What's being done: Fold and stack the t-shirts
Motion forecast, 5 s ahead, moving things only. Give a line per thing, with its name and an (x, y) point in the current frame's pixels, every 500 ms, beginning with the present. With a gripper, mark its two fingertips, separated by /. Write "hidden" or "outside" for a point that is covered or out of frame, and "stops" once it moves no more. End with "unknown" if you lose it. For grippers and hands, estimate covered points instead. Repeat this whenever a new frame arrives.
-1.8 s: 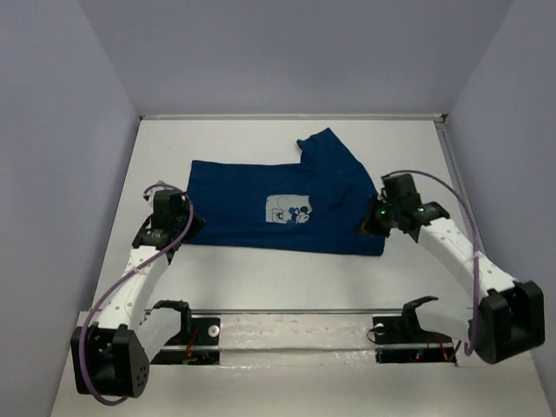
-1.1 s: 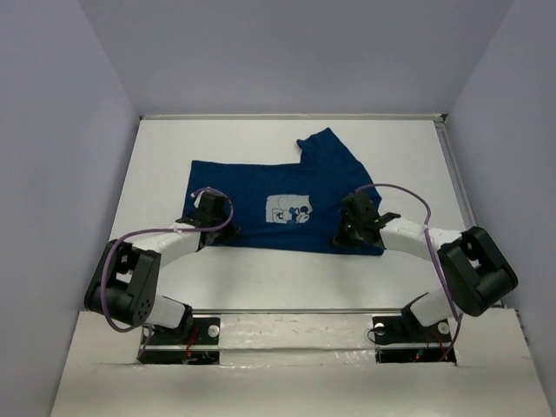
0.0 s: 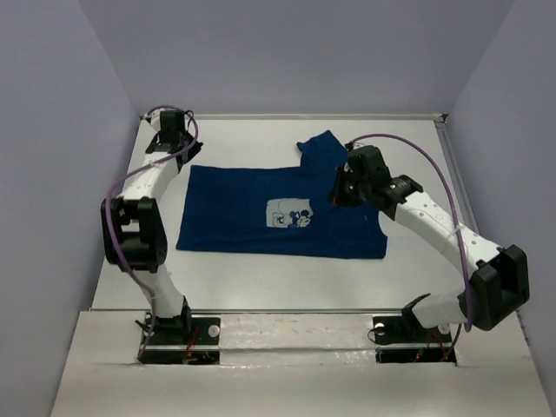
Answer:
robot's left gripper: (196, 149)/(197, 148) (187, 160)/(195, 156) (187, 166)/(194, 162) (191, 164)/(193, 163) (192, 165)/(193, 164) (192, 164)/(193, 164) (192, 163)/(193, 162) (193, 162)/(194, 162) (194, 162)/(194, 162) (192, 160)/(193, 159) (187, 167)/(188, 167)
robot's right gripper: (328, 198)/(328, 198) (321, 196)/(321, 196) (319, 201)/(319, 201) (317, 177)/(318, 177) (328, 125)/(337, 128) (323, 123)/(331, 129) (321, 124)/(330, 130) (328, 131)/(329, 132) (333, 144)/(333, 144) (347, 164)/(347, 164) (359, 193)/(359, 193)

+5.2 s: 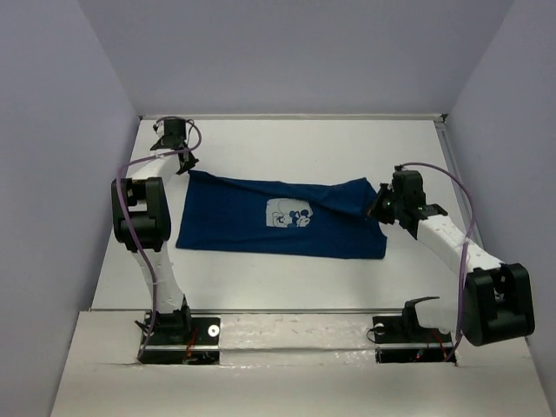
robot's left gripper: (187, 168)/(188, 168) (188, 185)/(189, 184) (182, 187)/(183, 186) (171, 184)/(173, 183) (167, 189)/(175, 185) (180, 189)/(187, 184) (196, 185)/(203, 181) (203, 186)/(210, 182) (188, 192)/(196, 187) (186, 198)/(193, 193) (187, 197)/(191, 194)
robot's right gripper: (363, 212)/(363, 212) (364, 241)/(367, 243) (361, 228)/(368, 231) (341, 201)/(353, 204) (328, 196)/(341, 199) (334, 204)/(334, 204) (333, 228)/(333, 228) (320, 233)/(329, 234) (323, 235)/(332, 235) (319, 240)/(329, 239) (314, 240)/(315, 240)

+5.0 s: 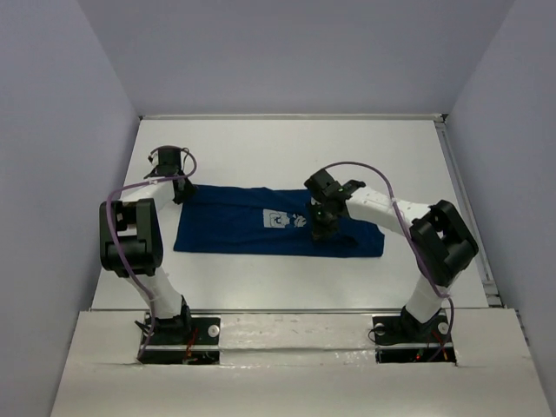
blue t-shirt with cartoon print: (279, 221) (279, 221) (279, 221) (279, 220) (280, 219) (281, 218) (281, 219) (282, 221) (282, 222) (267, 207) (247, 189)
robot's left gripper: (187, 197)/(191, 194) (185, 191)/(190, 187) (185, 196)/(192, 191) (189, 197)/(191, 196) (187, 198)/(187, 197) (179, 205)/(189, 198) (173, 187)/(187, 178) (197, 190)/(210, 182) (189, 196)/(202, 188) (185, 171)/(199, 162) (182, 175)/(200, 164)
robot's right gripper: (313, 241)/(314, 241) (302, 240)/(314, 239) (361, 179)/(370, 185) (363, 187)/(366, 190) (366, 182)/(366, 182) (367, 174)/(376, 181) (351, 192)/(351, 192) (357, 217)/(357, 217) (362, 207)/(363, 208) (333, 201)/(333, 201) (263, 138)/(281, 146)

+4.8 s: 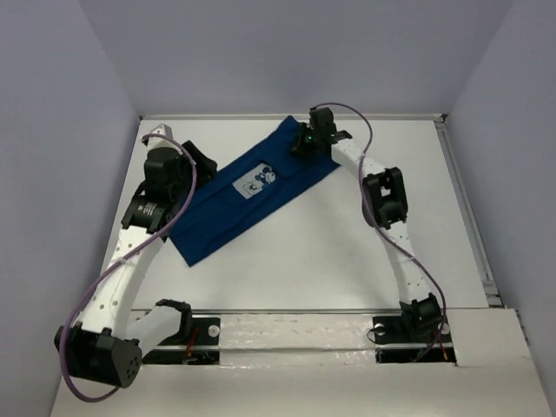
blue t-shirt with cartoon print: (248, 190) (246, 189) (246, 189) (246, 189) (246, 189) (255, 197) (265, 205) stops
robot's left gripper: (198, 172)/(214, 163) (180, 157)/(190, 152) (196, 157)/(198, 156) (216, 190)/(220, 188) (228, 198)/(232, 196) (233, 201)/(238, 200) (256, 204)/(264, 203) (277, 206)/(285, 205) (279, 209)/(286, 208) (284, 206)/(291, 205) (294, 206)/(301, 204)
robot's right gripper: (286, 150)/(293, 153) (284, 144)/(284, 144) (270, 226)/(285, 232) (307, 176)/(313, 181) (319, 158)/(326, 165) (334, 187)/(334, 187) (358, 201)/(363, 206) (342, 203)/(347, 206) (339, 203)/(345, 207) (340, 193)/(344, 195) (342, 198)/(342, 198)

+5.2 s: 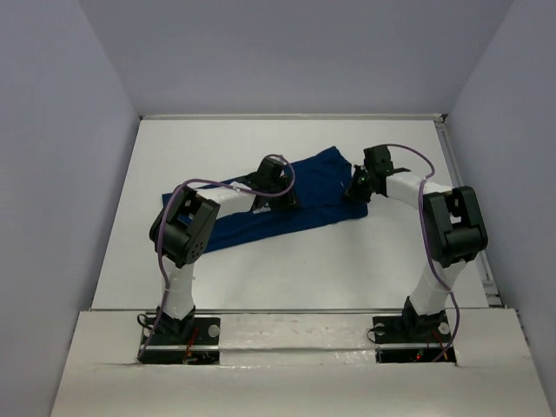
robot's left gripper: (294, 207)/(300, 206) (298, 206)/(303, 204) (303, 201)/(304, 200) (303, 205)/(304, 205) (297, 215)/(303, 213) (286, 196)/(302, 193) (275, 178)/(290, 174) (267, 183)/(281, 179) stops
robot's right gripper: (342, 198)/(342, 198) (342, 197)/(342, 197) (344, 199)/(344, 199) (348, 205)/(348, 205) (346, 212)/(346, 212) (346, 176)/(346, 176) (338, 157)/(344, 160) (334, 158)/(339, 161) (334, 158)/(339, 161) (341, 163)/(341, 163) (345, 151)/(355, 158)

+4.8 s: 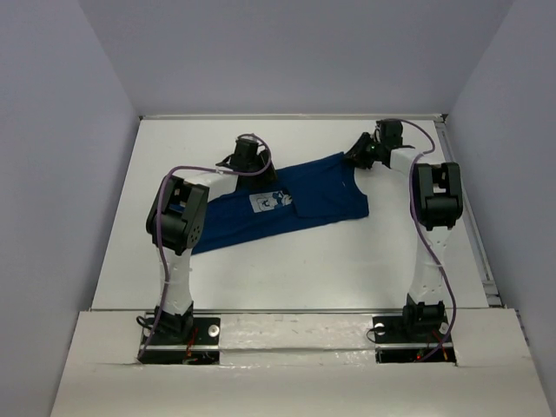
blue t-shirt with cartoon print: (266, 205) (266, 205) (266, 205) (268, 204) (268, 204) (261, 195) (256, 189) (253, 186) (253, 186) (276, 197) (302, 210)
robot's left gripper: (265, 184)/(278, 179) (263, 184)/(276, 179) (260, 186)/(273, 181) (256, 173)/(270, 168) (261, 141)/(262, 141) (233, 156)/(235, 155) (223, 153)/(226, 152) (223, 134)/(224, 133) (225, 141)/(228, 141) (235, 141)/(244, 138) (255, 155)/(267, 151)
robot's right gripper: (344, 158)/(348, 162) (352, 140)/(352, 140) (323, 166)/(323, 166) (332, 142)/(343, 153) (325, 200)/(325, 200) (312, 171)/(312, 171) (283, 117)/(295, 126) (264, 225)/(277, 231) (250, 214)/(255, 217) (297, 221)/(297, 221) (339, 238)/(343, 241)

